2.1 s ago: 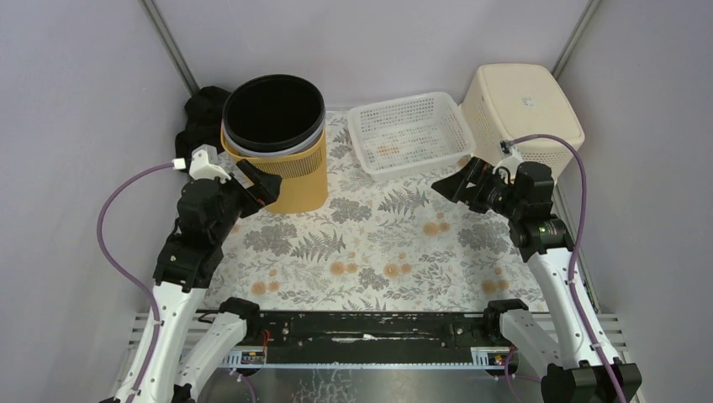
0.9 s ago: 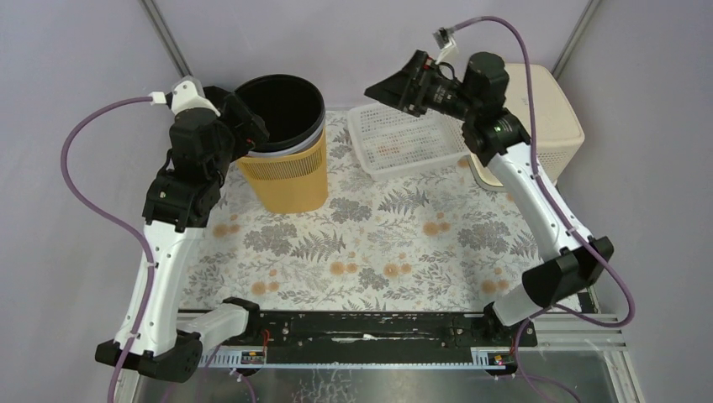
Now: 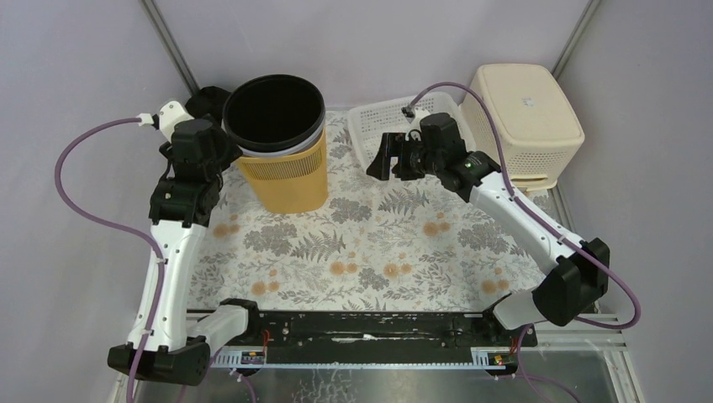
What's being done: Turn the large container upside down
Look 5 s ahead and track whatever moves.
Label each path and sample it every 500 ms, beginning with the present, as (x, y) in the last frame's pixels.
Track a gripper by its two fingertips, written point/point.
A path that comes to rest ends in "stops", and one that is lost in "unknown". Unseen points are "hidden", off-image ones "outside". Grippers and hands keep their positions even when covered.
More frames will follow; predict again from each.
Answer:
white perforated basket: (410, 136) (410, 136) (410, 136) (410, 136) (410, 136) (410, 136) (414, 148) (424, 183) (428, 212) (427, 233) (427, 233)
robot's left gripper: (200, 157)/(225, 140) (203, 164)/(226, 146) (215, 154)/(225, 145) (225, 148)/(230, 144) (214, 165)/(243, 143) (211, 164)/(241, 141) (228, 166)/(258, 148) (236, 175)/(266, 158) (243, 185)/(272, 169) (250, 187)/(280, 172) (252, 187)/(282, 172)
robot's right gripper: (368, 171)/(392, 170) (370, 184)/(394, 183) (371, 188)/(396, 186) (373, 188)/(398, 185) (372, 163)/(400, 157) (373, 145)/(399, 141) (389, 175)/(411, 173) (403, 215)/(427, 215) (394, 252)/(416, 254) (392, 264)/(419, 267) (379, 235)/(410, 236)

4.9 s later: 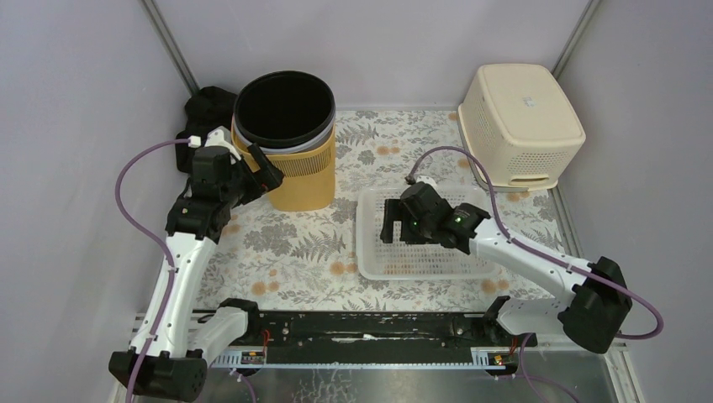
white perforated basket: (427, 233) (427, 233) (427, 233) (427, 233) (427, 231) (421, 227) (387, 219) (352, 211) (343, 212) (336, 216) (336, 222)
robot's left gripper: (252, 187)/(281, 173) (249, 186)/(280, 172) (248, 187)/(279, 174) (251, 194)/(282, 184) (252, 196)/(284, 186) (252, 196)/(284, 185) (247, 185)/(280, 174) (239, 173)/(273, 163) stops
robot's right gripper: (382, 236)/(413, 237) (363, 229)/(392, 230) (351, 228)/(378, 228) (355, 232)/(375, 230) (364, 233)/(370, 232) (362, 231)/(368, 230) (333, 206)/(340, 206) (333, 188)/(338, 190) (332, 182)/(335, 185) (349, 178)/(349, 181) (366, 188)/(365, 192)

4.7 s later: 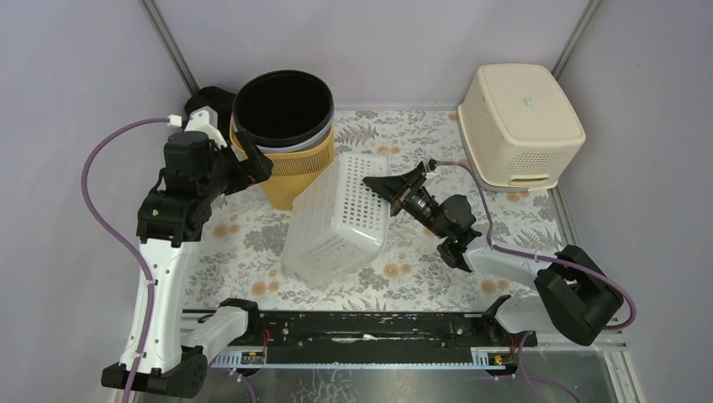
white perforated basket: (336, 219) (335, 225) (333, 229) (328, 235) (317, 248) (310, 256) stops
robot's left gripper: (236, 174)/(271, 162) (249, 185)/(281, 173) (273, 206)/(300, 195) (288, 214)/(314, 205) (293, 220)/(320, 211) (297, 221)/(324, 211) (300, 221)/(327, 212) (302, 221)/(329, 212) (290, 213)/(320, 203) (282, 213)/(313, 202) (282, 213)/(312, 202)
robot's right gripper: (365, 178)/(363, 182) (368, 191)/(367, 195) (369, 194)/(368, 198) (370, 204)/(370, 211) (372, 228)/(375, 237) (372, 235)/(374, 244) (374, 243)/(376, 250) (379, 231)/(385, 235) (366, 226)/(377, 226) (350, 244)/(363, 239) (332, 254)/(344, 247)

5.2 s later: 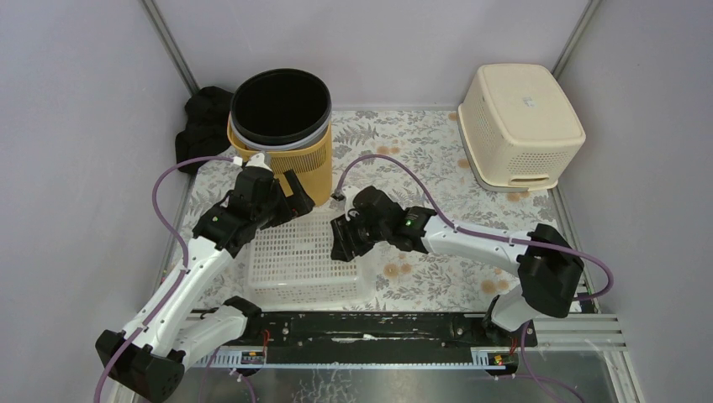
white perforated basket: (309, 258) (311, 258) (324, 256) (362, 248) (403, 229) (405, 228) (405, 228) (405, 227) (397, 209) (393, 168) (394, 158)
robot's right gripper: (332, 257)/(343, 249) (335, 255)/(347, 248) (346, 245)/(360, 237) (385, 224)/(401, 220) (426, 204)/(444, 205) (426, 204)/(448, 206) (400, 251)/(422, 247) (401, 272)/(423, 269) (378, 247)/(400, 246) (367, 199)/(388, 199) (382, 191)/(407, 188)

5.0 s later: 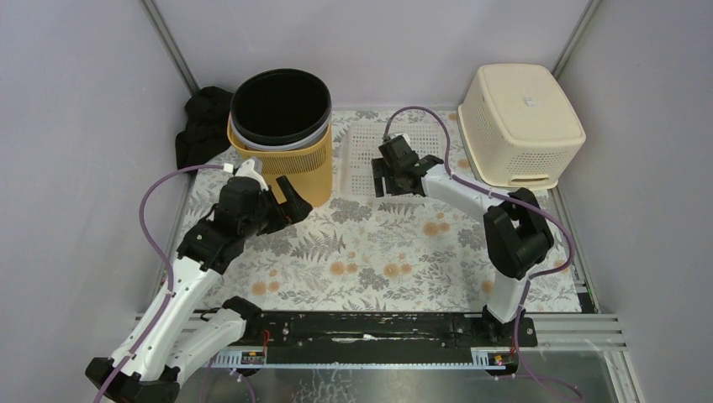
white perforated basket: (394, 159) (393, 142) (392, 131) stops
robot's right gripper: (381, 191)/(406, 188) (388, 175)/(413, 175) (381, 151)/(406, 154) (389, 163)/(414, 167) (461, 123)/(488, 136) (491, 105)/(515, 119) (492, 117)/(512, 128) (489, 140)/(507, 151) (473, 162)/(494, 173) (501, 113)/(526, 129) (497, 125)/(519, 138)

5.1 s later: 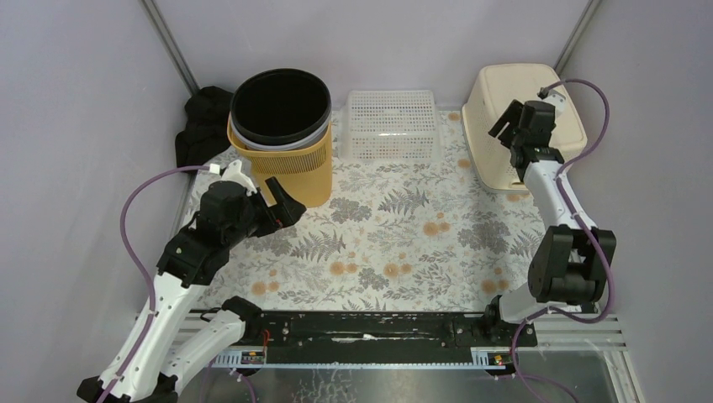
yellow basket with nested buckets: (282, 139) (282, 139) (282, 139) (282, 139) (282, 139) (282, 139) (282, 139) (282, 139) (282, 139) (282, 134) (281, 119)
large cream container: (524, 128) (524, 131) (517, 140) (500, 159) (478, 185) (433, 209) (393, 212) stops
robot's left gripper: (274, 217)/(304, 207) (275, 220)/(305, 210) (275, 220)/(305, 210) (276, 220)/(306, 211) (276, 221)/(306, 212) (276, 221)/(306, 211) (274, 222)/(304, 211) (274, 221)/(304, 210) (280, 216)/(310, 205) (277, 193)/(306, 179) (275, 168)/(300, 151)
robot's right gripper: (497, 126)/(518, 140) (493, 134)/(514, 146) (474, 145)/(496, 155) (437, 160)/(459, 167) (406, 178)/(427, 184) (344, 194)/(366, 196) (298, 177)/(323, 176) (328, 182)/(356, 176) (428, 164)/(458, 169) (441, 172)/(471, 180) (442, 180)/(472, 187)

